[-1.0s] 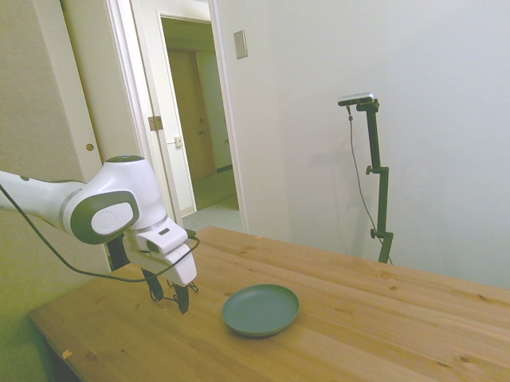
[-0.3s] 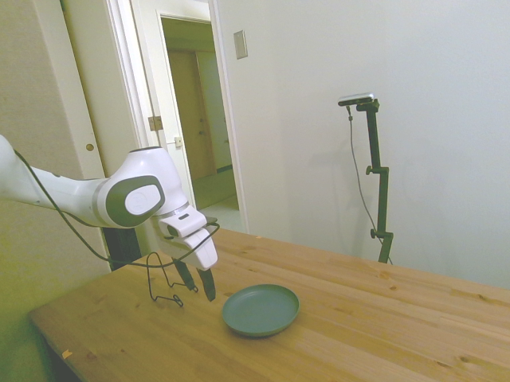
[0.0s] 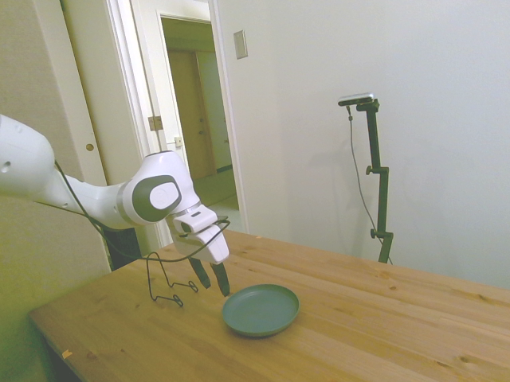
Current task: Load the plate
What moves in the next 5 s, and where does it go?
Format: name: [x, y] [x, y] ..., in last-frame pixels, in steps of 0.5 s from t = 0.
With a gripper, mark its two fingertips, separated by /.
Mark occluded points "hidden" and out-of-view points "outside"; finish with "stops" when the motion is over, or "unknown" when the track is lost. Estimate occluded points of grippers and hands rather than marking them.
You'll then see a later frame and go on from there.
green plate: [261, 310] [261, 310] [261, 310] [261, 310] [261, 310] [261, 310] [263, 310] [265, 313] [254, 307] [218, 280] [198, 270]
gripper: [224, 291]/[207, 283] [233, 290]/[216, 287] [228, 295]/[207, 298] [232, 299]/[210, 304] [242, 301]/[220, 309] [239, 303]/[222, 309] [236, 307]/[228, 310] [234, 308]/[233, 308] [220, 294]/[220, 294] [185, 260]/[185, 260] [155, 233]/[155, 233]

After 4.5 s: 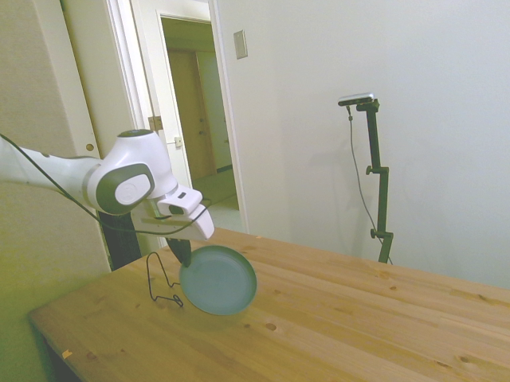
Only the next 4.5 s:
green plate: [218, 280] [198, 270] [179, 260] [160, 250] [158, 253] [155, 255] [153, 263] [155, 268] stops
gripper: [185, 260]/[185, 260] [155, 233]/[155, 233] [147, 225]/[147, 225] [134, 232]/[134, 232] [130, 235]/[130, 235] [132, 237]/[132, 237] [130, 245]/[130, 245] [131, 251]/[131, 251] [133, 251]/[133, 251] [137, 250]/[133, 249]

